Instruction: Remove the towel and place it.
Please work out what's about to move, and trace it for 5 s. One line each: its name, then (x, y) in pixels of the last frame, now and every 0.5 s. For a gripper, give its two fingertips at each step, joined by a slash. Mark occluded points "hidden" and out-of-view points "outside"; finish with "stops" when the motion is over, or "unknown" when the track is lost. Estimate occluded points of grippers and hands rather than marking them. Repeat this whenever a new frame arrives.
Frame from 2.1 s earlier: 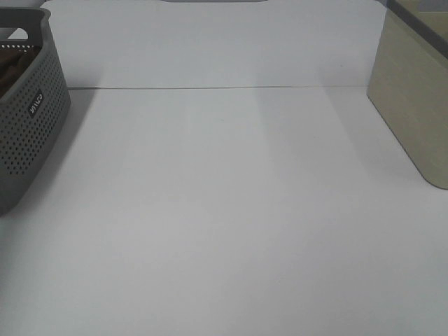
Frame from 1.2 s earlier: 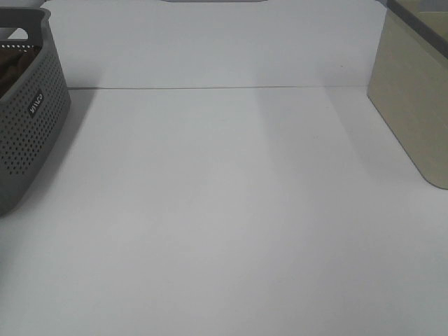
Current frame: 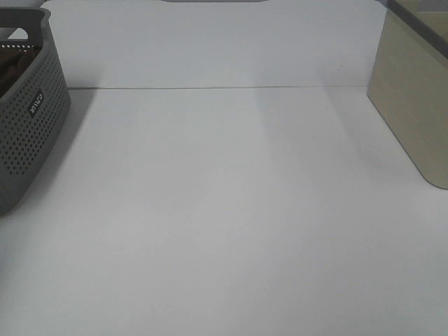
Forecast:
brown towel: (13, 66) (12, 67) (15, 41) (107, 39) (145, 58) (155, 62) (158, 64) (164, 62) (155, 53) (169, 47) (267, 69)
right gripper: outside outside outside (413, 102)/(447, 66) (333, 87)/(357, 49) (241, 132)/(270, 64) (228, 106)/(257, 62) (240, 81)/(255, 61) (252, 64)/(254, 58) outside outside

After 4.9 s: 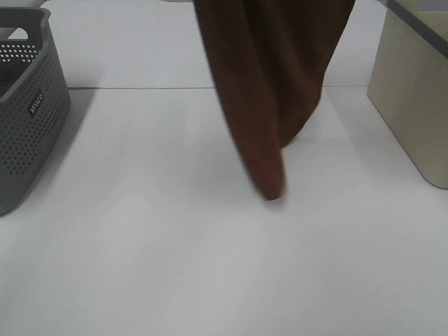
brown towel: (270, 73) (258, 60) (218, 57) (218, 50) (220, 52) (216, 54) (227, 60) (219, 60) (209, 61) (206, 70) (203, 80)

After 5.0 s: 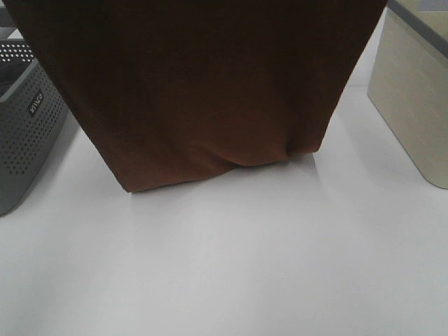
brown towel: (203, 80) (220, 109) (227, 162) (224, 213) (224, 237) (225, 240) stops
left gripper: outside (32, 69)/(36, 62) (10, 168)/(14, 161) (30, 264)/(36, 257) outside outside outside outside outside (126, 266)/(188, 309) (110, 180)/(167, 198)
right gripper: outside (379, 50)/(384, 57) (392, 118)/(398, 126) (399, 247)/(406, 255) outside outside outside outside outside (327, 244)/(383, 242) (326, 158)/(377, 159)

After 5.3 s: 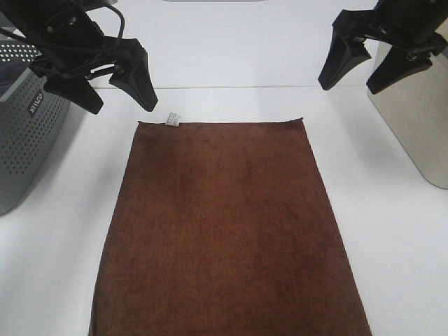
brown towel: (225, 241) (225, 241) (225, 241) (225, 241) (225, 241) (226, 241) (227, 240) (229, 235) (225, 219) (221, 210) (220, 210)
left gripper: (97, 112)/(150, 110) (101, 124)/(148, 119) (104, 131)/(147, 125) (109, 138)/(151, 132) (124, 139)/(165, 133) (152, 140)/(178, 136) (166, 139)/(173, 139) (164, 132)/(168, 131) (162, 96)/(166, 94) (161, 76)/(165, 74) (160, 75)/(164, 73)
right gripper: (325, 89)/(372, 92) (310, 98)/(350, 104) (303, 112)/(340, 120) (296, 121)/(332, 130) (283, 125)/(319, 131) (277, 131)/(300, 132) (288, 132)/(293, 131) (290, 120)/(294, 119) (290, 85)/(294, 83) (289, 67)/(294, 66) (289, 66)/(293, 66)

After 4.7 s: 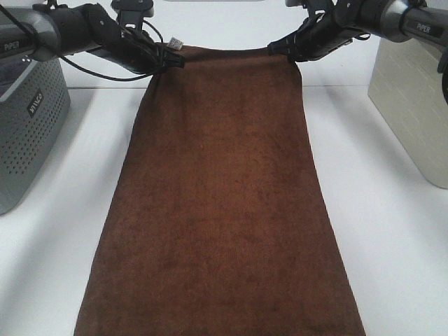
brown towel: (221, 207) (219, 212) (218, 217) (218, 220) stops
left gripper: (160, 71)/(165, 69) (159, 79)/(164, 77) (159, 88)/(163, 86) (159, 91)/(163, 89) (161, 90)/(168, 87) (160, 73)/(174, 74) (84, 11)/(131, 15) outside outside outside outside
right gripper: (290, 60)/(294, 60) (288, 72)/(292, 71) (286, 83)/(290, 82) (283, 87)/(289, 86) (279, 84)/(288, 86) (278, 57)/(308, 57) outside outside outside outside outside

